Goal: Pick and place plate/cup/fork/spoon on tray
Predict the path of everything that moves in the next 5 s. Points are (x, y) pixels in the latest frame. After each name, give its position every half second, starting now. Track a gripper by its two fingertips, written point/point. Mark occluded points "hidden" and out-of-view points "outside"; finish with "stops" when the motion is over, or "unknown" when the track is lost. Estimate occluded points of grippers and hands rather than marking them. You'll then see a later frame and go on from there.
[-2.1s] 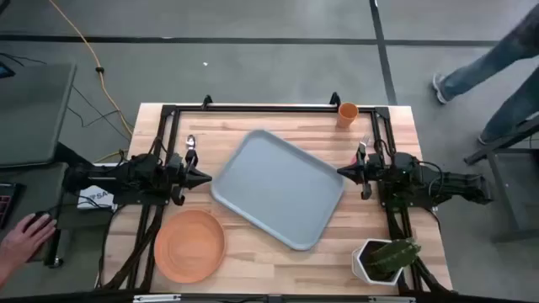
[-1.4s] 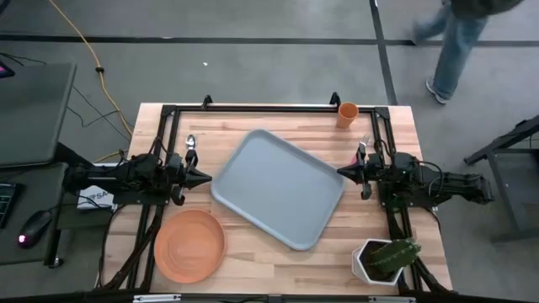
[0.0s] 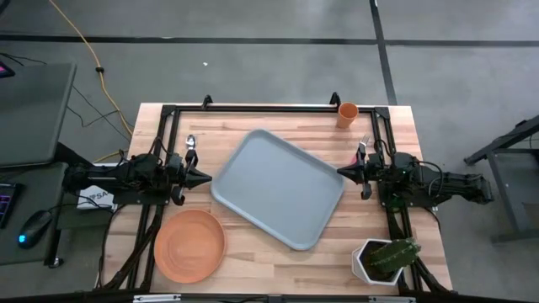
robot's right gripper: (337, 172)/(337, 172) (337, 172)/(337, 172) (337, 172)/(337, 172) (348, 151)/(348, 151) (380, 116)/(380, 116) (358, 99)/(358, 99) (357, 104)/(364, 103) (351, 108)/(366, 105) (351, 97)/(368, 98) (355, 116)/(371, 122) (353, 118)/(363, 129)

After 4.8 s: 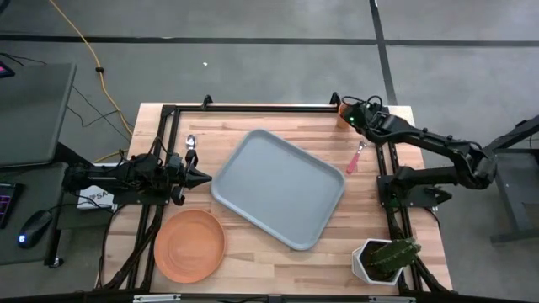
orange cup: (347, 114) (347, 115) (346, 115) (345, 116) (341, 115) (335, 116) (329, 118) (324, 132) (331, 175) (331, 179) (330, 181)
robot's right gripper: (352, 117)/(363, 126) (349, 115)/(358, 127) (347, 115)/(355, 127) (349, 118)/(353, 123) (351, 121)/(351, 121) (351, 114)/(351, 114) (340, 82)/(340, 82) (335, 127)/(335, 127) (339, 169)/(339, 169) (340, 172)/(340, 172) (339, 175)/(339, 175)

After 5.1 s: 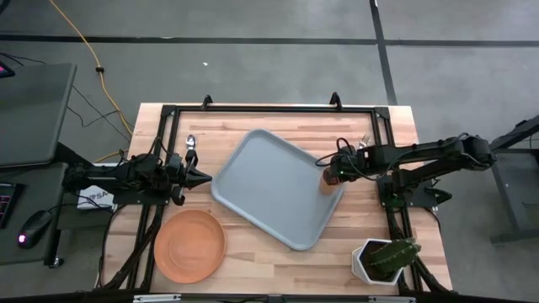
robot's left gripper: (211, 179)/(211, 179) (211, 179)/(211, 179) (211, 179)/(211, 179) (211, 179)/(211, 179) (211, 179)/(211, 179) (199, 168)/(199, 168) (215, 165)/(215, 165) (217, 173)/(217, 173) (217, 165)/(217, 165) (218, 171)/(218, 171) (220, 182)/(220, 182)
robot's right gripper: (339, 175)/(339, 175) (336, 175)/(341, 174) (334, 177)/(344, 174) (339, 164)/(350, 159) (350, 129)/(359, 122) (338, 131)/(339, 131) (318, 124)/(318, 124) (322, 119)/(322, 119) (321, 122)/(321, 122) (320, 124)/(320, 124) (325, 149)/(325, 149)

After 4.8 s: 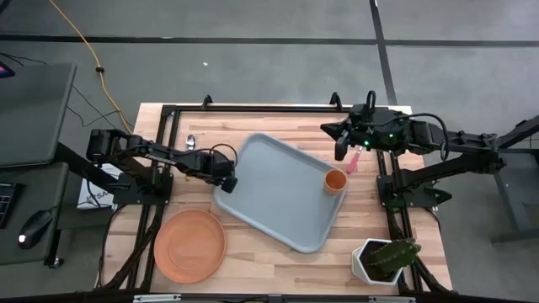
orange cup: (335, 182) (336, 182) (336, 182) (337, 182) (338, 178) (336, 168) (332, 157) (328, 146) stops
grey-blue tray: (280, 193) (281, 194) (281, 194) (282, 195) (284, 194) (284, 188) (284, 182) (284, 175) stops
robot's left gripper: (220, 179)/(220, 179) (220, 184)/(220, 184) (220, 184)/(220, 184) (220, 186)/(220, 186) (223, 189)/(223, 189) (224, 194)/(224, 194) (223, 198)/(223, 198) (223, 199)/(223, 199) (222, 202)/(222, 202) (221, 194)/(220, 196) (222, 191)/(217, 204)
robot's right gripper: (322, 127)/(322, 127) (322, 198)/(322, 198) (329, 242)/(329, 242) (320, 257)/(320, 257) (321, 255)/(321, 255) (328, 242)/(328, 242) (329, 228)/(329, 228) (327, 221)/(327, 221) (323, 221)/(323, 221) (313, 190)/(313, 189) (310, 181)/(310, 181)

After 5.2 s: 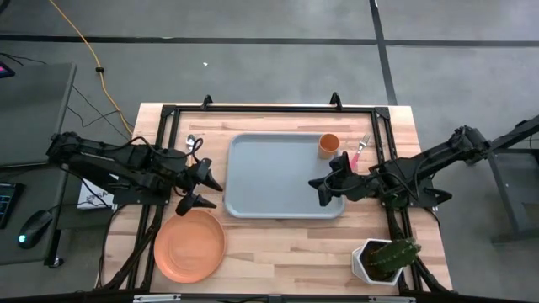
orange plate: (190, 246) (190, 246) (190, 246) (190, 246) (190, 246) (190, 246) (190, 249) (195, 258) (232, 234) (291, 189) (278, 182)
robot's left gripper: (222, 191)/(216, 207) (221, 187)/(216, 203) (205, 206)/(196, 221) (207, 207)/(200, 222) (207, 208)/(200, 222) (208, 211)/(203, 221) (204, 218)/(204, 218) (197, 224)/(197, 224) (229, 198)/(229, 198) (269, 162)/(269, 162) (260, 158)/(260, 158)
robot's right gripper: (310, 182)/(310, 182) (310, 183)/(310, 183) (310, 185)/(310, 185) (310, 185)/(310, 185) (311, 182)/(311, 182) (311, 182)/(311, 182) (311, 182)/(311, 182) (310, 182)/(310, 182) (311, 177)/(311, 177) (323, 164)/(323, 164) (322, 164)/(322, 164)

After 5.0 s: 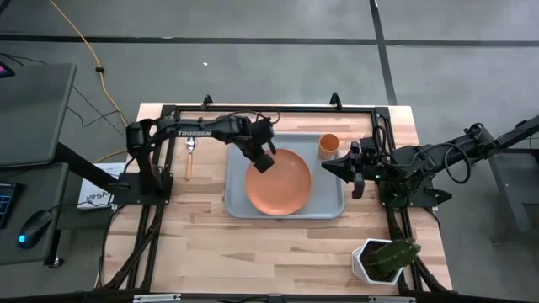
robot's left gripper: (260, 158)/(260, 158) (256, 156)/(256, 156) (260, 155)/(260, 155) (256, 153)/(258, 155) (255, 151)/(260, 156) (263, 139)/(268, 145) (244, 128)/(244, 138) (206, 133)/(203, 143) stops
robot's right gripper: (322, 164)/(322, 164) (322, 164)/(322, 164) (322, 163)/(322, 163) (322, 163)/(322, 163) (322, 163)/(322, 163) (322, 163)/(322, 163) (324, 155)/(324, 155) (327, 146)/(327, 146) (326, 147)/(326, 147) (339, 151)/(340, 144) (343, 155)/(341, 142)

